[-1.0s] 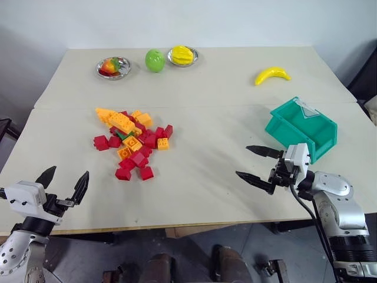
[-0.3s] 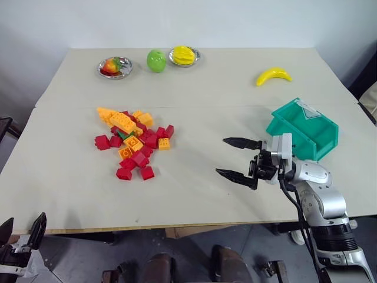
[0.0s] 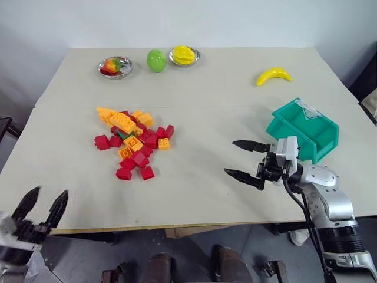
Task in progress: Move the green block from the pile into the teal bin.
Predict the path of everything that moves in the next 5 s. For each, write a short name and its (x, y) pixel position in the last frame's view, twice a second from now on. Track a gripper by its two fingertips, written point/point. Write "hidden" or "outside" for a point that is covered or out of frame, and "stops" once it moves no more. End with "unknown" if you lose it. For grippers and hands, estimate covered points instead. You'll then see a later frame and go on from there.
green block: (124, 133) (121, 134) (122, 134) (123, 131) (123, 132) (123, 132) (122, 132) (118, 134) (117, 133) (120, 127) (142, 111)
long yellow block: (123, 122) (119, 123) (119, 113) (128, 103) (128, 102) (128, 104) (126, 105) (120, 106) (121, 106) (123, 105) (128, 104)
yellow studded block: (107, 114) (103, 116) (98, 113) (103, 110) (103, 110) (103, 110) (102, 111) (97, 112) (98, 111) (99, 111) (104, 110)
small red block: (116, 130) (112, 131) hidden hidden hidden (91, 137) hidden hidden hidden hidden (90, 137)
left gripper: (40, 186)/(67, 190) (143, 150)/(151, 151) (130, 111)/(134, 111) (112, 123)/(117, 124) (90, 145)/(103, 149) (50, 166)/(75, 172) (79, 139)/(101, 149) (111, 122)/(124, 133) (110, 125)/(125, 141) (114, 123)/(125, 135) (135, 106)/(143, 118)
right gripper: (232, 142)/(224, 169) (242, 143)/(232, 167) (244, 133)/(230, 158) (244, 131)/(229, 156) (239, 131)/(225, 157) (233, 132)/(221, 158) (232, 133)/(219, 159) (235, 133)/(221, 158) (235, 136)/(222, 162) (231, 138)/(221, 167) (248, 139)/(234, 166)

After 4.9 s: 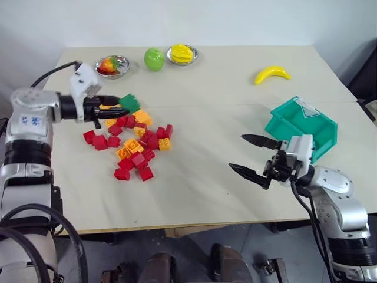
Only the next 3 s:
green block: (129, 104) (196, 141) (233, 163) (233, 163) (239, 158) (272, 133) (306, 108)
left gripper: (121, 100)/(130, 111) (191, 129)/(193, 146) (215, 126)/(214, 151) (150, 131)/(157, 159) (147, 149)/(155, 178) (151, 135)/(162, 161) (154, 121)/(169, 144)
right gripper: (241, 136)/(229, 163) (274, 150)/(255, 175) (301, 164)/(277, 186) (277, 154)/(264, 177) (243, 148)/(241, 170) (273, 129)/(269, 142) (302, 109)/(297, 114)

